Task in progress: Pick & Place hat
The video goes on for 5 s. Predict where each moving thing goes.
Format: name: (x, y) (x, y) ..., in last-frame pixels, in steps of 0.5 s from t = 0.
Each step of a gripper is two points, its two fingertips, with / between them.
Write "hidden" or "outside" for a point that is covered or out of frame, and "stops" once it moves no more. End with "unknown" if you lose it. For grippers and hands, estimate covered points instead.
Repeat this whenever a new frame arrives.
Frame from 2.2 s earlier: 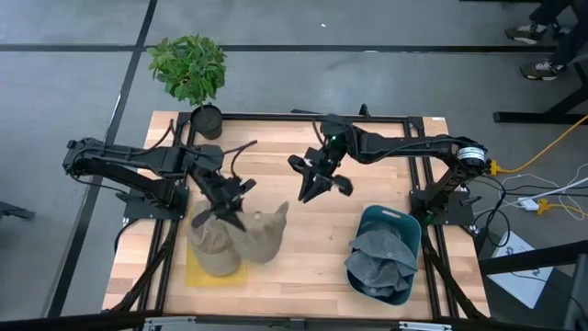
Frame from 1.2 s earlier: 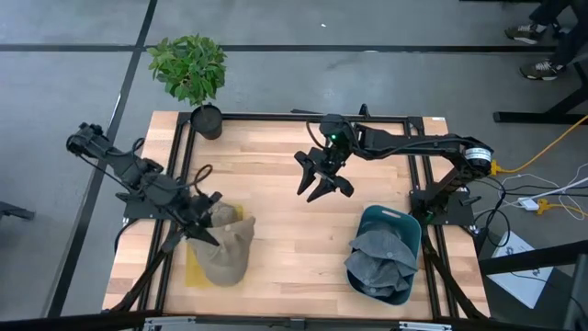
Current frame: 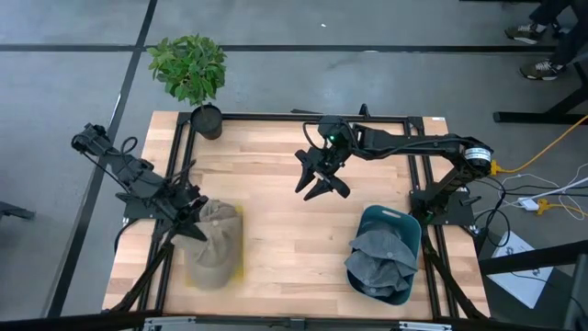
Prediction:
robot's left gripper: (207, 240)/(207, 240) (213, 245)/(212, 245) (209, 248)/(209, 248) (198, 246)/(198, 246) (195, 240)/(195, 240) (205, 228)/(204, 229) (206, 224)/(205, 230) (200, 230)/(196, 237) (186, 226)/(176, 234) (202, 217)/(194, 225) (202, 226)/(194, 236)

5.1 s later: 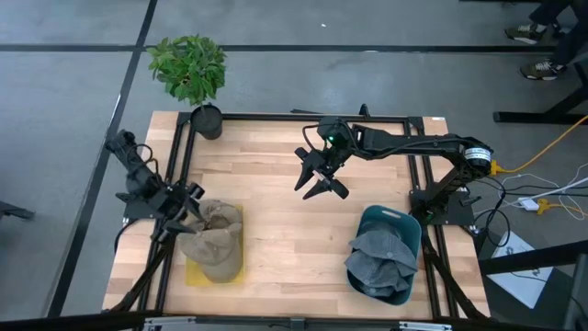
robot's left gripper: (204, 224)/(197, 234) (221, 204)/(217, 215) (232, 184)/(231, 193) stops
robot's right gripper: (303, 198)/(296, 190) (304, 198)/(296, 190) (303, 198)/(296, 190) (299, 195)/(293, 187) (307, 189)/(304, 178) (339, 172)/(340, 161) (364, 161)/(367, 151) (370, 157)/(374, 148) (369, 168)/(373, 158) stops

